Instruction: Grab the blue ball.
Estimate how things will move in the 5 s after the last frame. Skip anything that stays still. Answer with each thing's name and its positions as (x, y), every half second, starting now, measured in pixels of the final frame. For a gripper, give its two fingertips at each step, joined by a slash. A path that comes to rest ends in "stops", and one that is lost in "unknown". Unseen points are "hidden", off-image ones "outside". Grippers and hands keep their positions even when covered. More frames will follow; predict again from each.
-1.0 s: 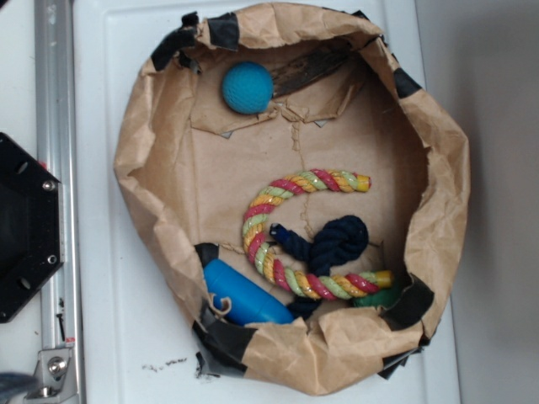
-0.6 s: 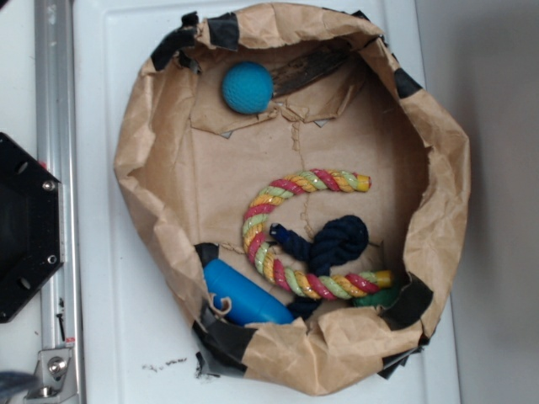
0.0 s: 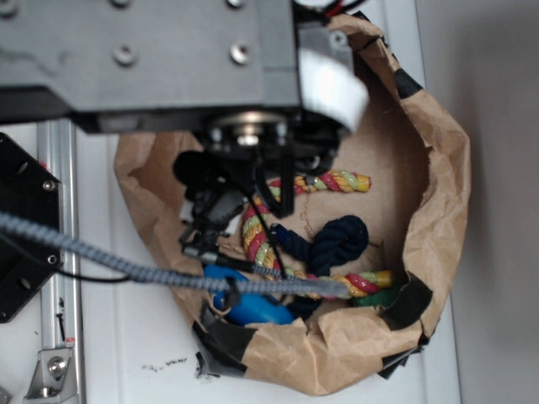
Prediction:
black robot gripper: (246, 173)/(280, 105) (225, 173)/(264, 98) (232, 160)/(269, 88) (233, 138)/(266, 71) (234, 122)/(264, 59) (234, 115)/(262, 56) (234, 108)/(259, 52) (240, 104)/(261, 54) (240, 104)/(261, 55) (245, 114)/(265, 65) (253, 140)/(273, 89)

